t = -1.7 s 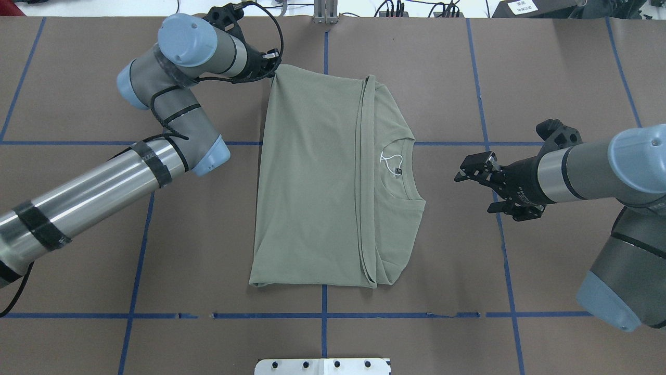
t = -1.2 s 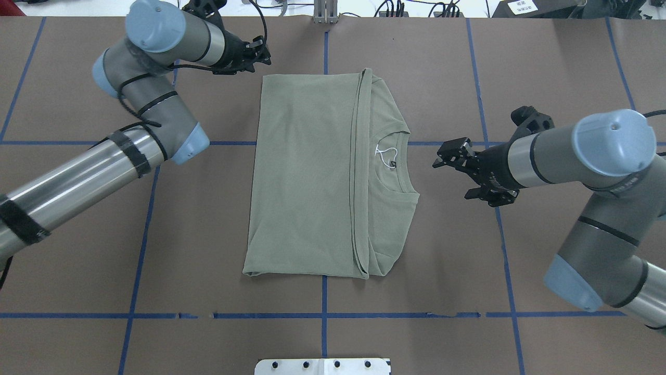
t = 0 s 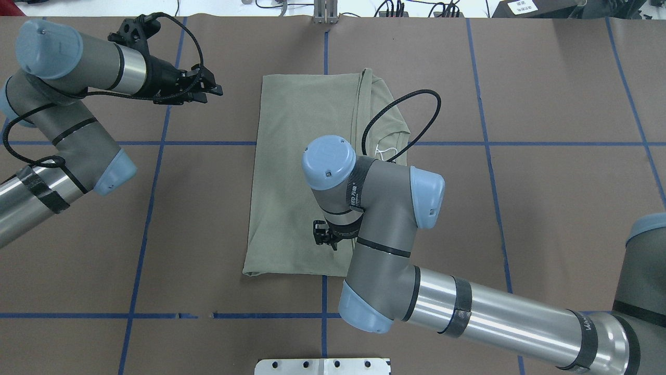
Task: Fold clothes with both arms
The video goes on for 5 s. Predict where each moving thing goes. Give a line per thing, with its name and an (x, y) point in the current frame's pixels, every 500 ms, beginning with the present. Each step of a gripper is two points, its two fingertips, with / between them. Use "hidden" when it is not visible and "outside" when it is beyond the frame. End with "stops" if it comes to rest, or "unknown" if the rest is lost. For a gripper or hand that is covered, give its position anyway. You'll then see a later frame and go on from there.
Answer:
robot's left gripper: (207, 99)/(222, 92) (203, 102)/(218, 96) (202, 103)/(217, 96) (202, 103)/(217, 95) (202, 102)/(217, 95) (196, 105)/(211, 99) (194, 107)/(209, 100) (195, 107)/(209, 100) (197, 106)/(212, 99) (197, 105)/(211, 98) (191, 109)/(206, 102)
robot's right gripper: (338, 247)/(377, 243) (345, 257)/(384, 252) (360, 258)/(399, 251) (417, 253)/(456, 242) (404, 229)/(445, 219) (350, 196)/(390, 189) (340, 182)/(377, 176) (371, 167)/(407, 161) (410, 149)/(446, 142) (396, 146)/(433, 142) (376, 166)/(414, 176)

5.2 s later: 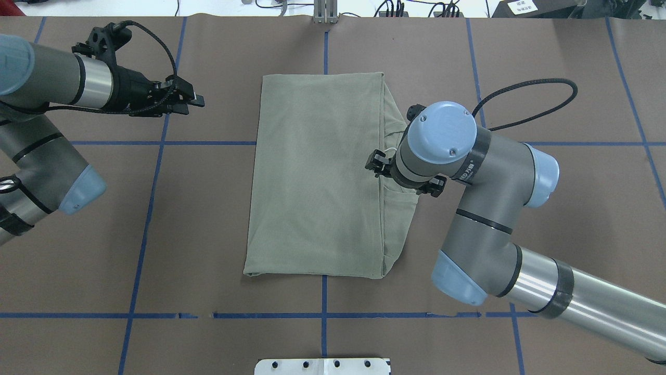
robot's left gripper: (189, 110)/(203, 103) (185, 118)/(200, 111) (185, 120)/(200, 113) (185, 120)/(200, 113) (183, 120)/(198, 113) (183, 120)/(198, 113) (182, 120)/(197, 113) (183, 120)/(198, 113) (199, 144)/(213, 133) (218, 192)/(232, 180) (221, 247)/(236, 235)
robot's right gripper: (379, 175)/(416, 191) (374, 195)/(410, 215) (372, 207)/(407, 231) (363, 237)/(395, 262) (364, 246)/(396, 271) (368, 246)/(397, 268) (370, 251)/(395, 269) (378, 260)/(380, 261) stops

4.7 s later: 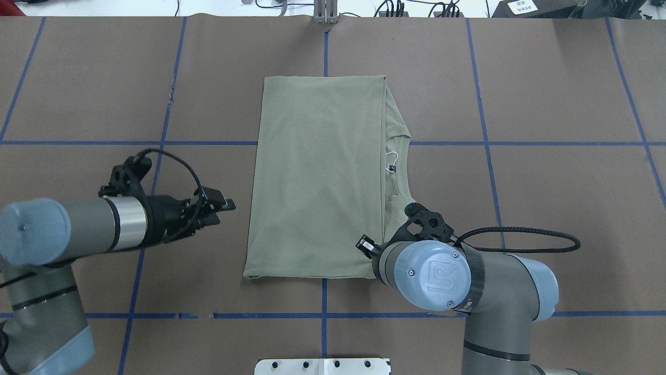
olive green t-shirt: (328, 179) (328, 179) (328, 179) (328, 179) (328, 179) (328, 183) (328, 196) (329, 208) (332, 194) (335, 179) (336, 173)
robot's left gripper: (219, 212)/(233, 199) (227, 257)/(243, 244) (247, 276)/(263, 263) (243, 276)/(260, 264) (237, 277)/(254, 265) (244, 274)/(252, 269) (251, 269)/(252, 269) (250, 299)/(250, 299) (256, 298)/(257, 297) (256, 200)/(257, 200) (257, 152)/(258, 151)
robot's right gripper: (377, 259)/(378, 260) (378, 258)/(379, 259) (378, 258)/(379, 259) (376, 257)/(378, 258) (376, 257)/(377, 258) (376, 257)/(377, 258) (375, 257)/(376, 258) (382, 283)/(384, 284) (385, 273)/(387, 275) (383, 193)/(384, 195) (380, 149)/(381, 151)

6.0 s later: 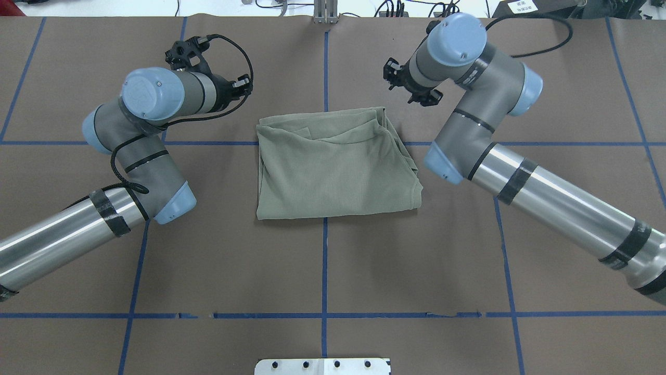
robot's left gripper: (241, 98)/(249, 94) (223, 88)/(238, 82) (157, 93)/(174, 90) (27, 87)/(43, 91) outside outside outside outside outside outside outside
robot's right gripper: (394, 87)/(410, 98) (435, 63)/(468, 78) (535, 63)/(570, 71) (644, 70)/outside outside outside outside outside outside outside outside

